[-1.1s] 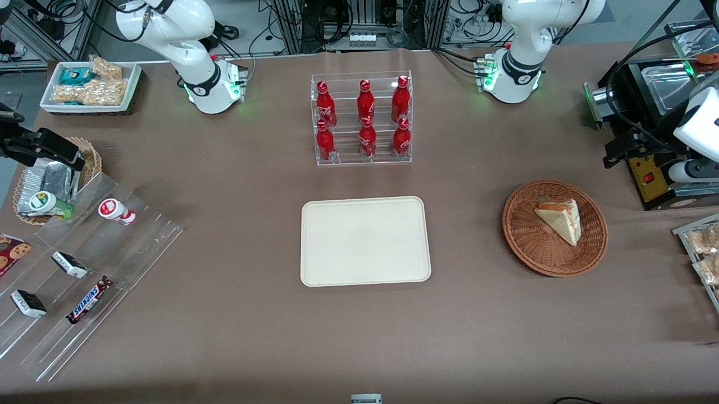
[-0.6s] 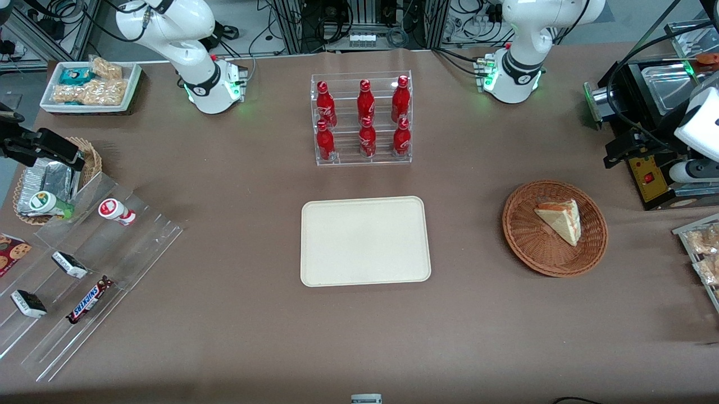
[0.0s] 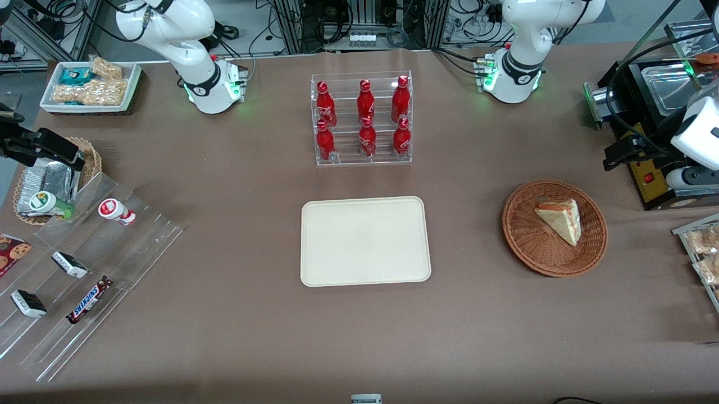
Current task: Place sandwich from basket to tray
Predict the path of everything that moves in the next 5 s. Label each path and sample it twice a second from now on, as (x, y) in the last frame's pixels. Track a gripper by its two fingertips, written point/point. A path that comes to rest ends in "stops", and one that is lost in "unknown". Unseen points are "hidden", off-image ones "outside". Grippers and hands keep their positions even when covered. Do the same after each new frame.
triangular sandwich: (561, 219) (561, 219) (561, 219) (561, 219) (554, 220) (524, 227) (494, 234) (459, 238) (418, 237) (376, 237) (366, 238)
gripper: (607, 166)/(653, 164) (591, 188)/(631, 184) (575, 208)/(608, 201) (567, 215)/(587, 194) (562, 221)/(575, 198) (564, 217)/(569, 208) (524, 227)/(531, 221) (446, 229)/(451, 227) (384, 224)/(389, 224) (371, 224)/(376, 224) (365, 228)/(370, 227)

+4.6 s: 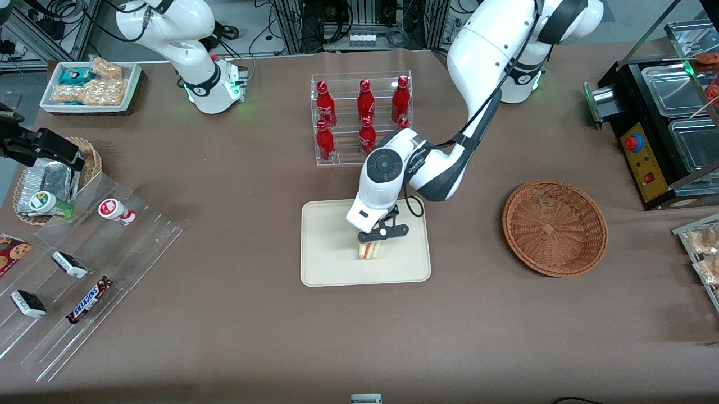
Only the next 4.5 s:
gripper: (369, 225)/(374, 224) (366, 228)/(371, 227) (354, 230)/(379, 224) (373, 217)/(408, 208) (458, 223)/(494, 215) (542, 200)/(582, 197) (593, 174)/(638, 175) (610, 179)/(657, 179) (595, 174)/(640, 176) (589, 170)/(634, 172)

